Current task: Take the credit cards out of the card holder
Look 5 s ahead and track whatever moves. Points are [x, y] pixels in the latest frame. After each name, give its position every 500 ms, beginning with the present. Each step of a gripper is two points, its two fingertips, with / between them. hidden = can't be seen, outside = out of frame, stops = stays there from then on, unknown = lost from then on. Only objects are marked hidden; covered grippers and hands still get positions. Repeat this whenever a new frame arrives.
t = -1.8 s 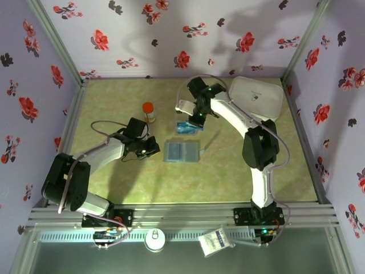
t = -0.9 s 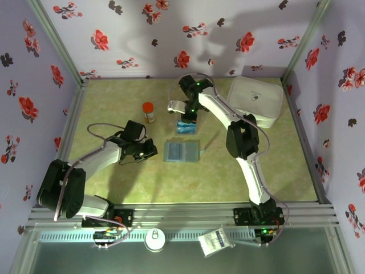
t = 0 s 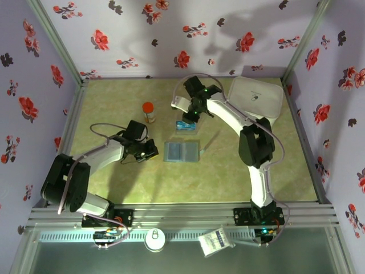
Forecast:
robot's left gripper: [156, 153]/[157, 153] [159, 150]/[160, 150] [160, 150]/[160, 150] [160, 150]/[160, 150] [164, 148]/[164, 148] [165, 151]/[165, 151] stops
robot's right gripper: [185, 121]/[187, 116] [186, 113]/[186, 112] [185, 120]/[186, 119] [187, 120]/[189, 119] [188, 126]/[190, 125] [181, 139]/[184, 139] [175, 147]/[179, 149] [174, 151]/[178, 152] [177, 151]/[180, 153] [178, 151]/[182, 153] [180, 152]/[183, 153]

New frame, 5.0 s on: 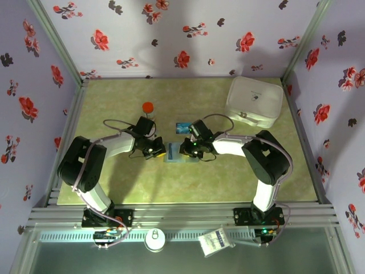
robot's left gripper: [165, 152]/[165, 152] [168, 148]/[171, 147] [172, 150]/[176, 147] [176, 148]/[179, 146] [182, 146]/[185, 145] [188, 146]/[191, 145] [190, 144]/[194, 142] [186, 144]/[190, 142] [171, 145]/[175, 143] [166, 148]/[168, 146] [168, 150]/[168, 150]
robot's right gripper: [180, 152]/[183, 153] [181, 153]/[184, 154] [182, 154]/[184, 155] [183, 150]/[185, 151] [191, 147]/[193, 147] [198, 146]/[200, 147] [200, 146]/[203, 148] [199, 146]/[202, 148] [188, 144]/[191, 146] [177, 146]/[181, 147] [176, 147]/[180, 148]

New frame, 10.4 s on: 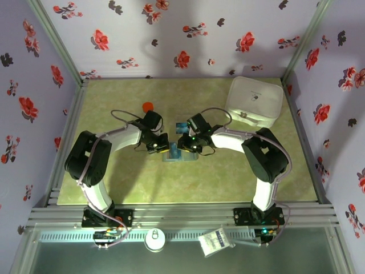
blue credit card: [175, 151] [175, 151] [175, 151] [175, 151] [175, 150] [177, 149] [181, 149] [185, 149] [183, 149] [182, 149] [185, 147]
robot's right gripper: [178, 147]/[182, 149] [178, 148]/[182, 150] [178, 150]/[181, 151] [179, 149]/[181, 150] [179, 148]/[180, 149] [179, 148]/[179, 148] [186, 147]/[186, 147] [188, 146]/[188, 146] [185, 146]/[186, 146] [184, 147]/[185, 147] [187, 146]/[187, 146]

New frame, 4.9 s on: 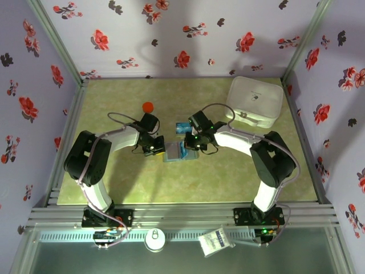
blue credit card: [184, 149] [189, 140] [189, 131] [187, 126] stops
robot's right gripper: [185, 147]/[186, 147] [191, 138]/[191, 138] [190, 127]/[191, 127] [188, 122]/[188, 122] [186, 122]/[186, 122] [187, 124]/[188, 120] [184, 125]/[187, 122] [182, 134]/[185, 134] [177, 139]/[179, 140] [176, 143]/[180, 144] [174, 146]/[177, 148]

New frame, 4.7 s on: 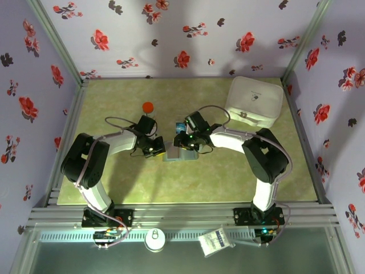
robot's left gripper: [164, 151]/[164, 151] [163, 151]/[163, 151] [163, 151]/[163, 151] [163, 150]/[163, 150] [163, 150]/[163, 150] [165, 145]/[168, 143] [168, 146]/[171, 144] [168, 147]/[172, 145] [168, 147]/[172, 145] [169, 148]/[172, 146] [171, 146]/[173, 145]

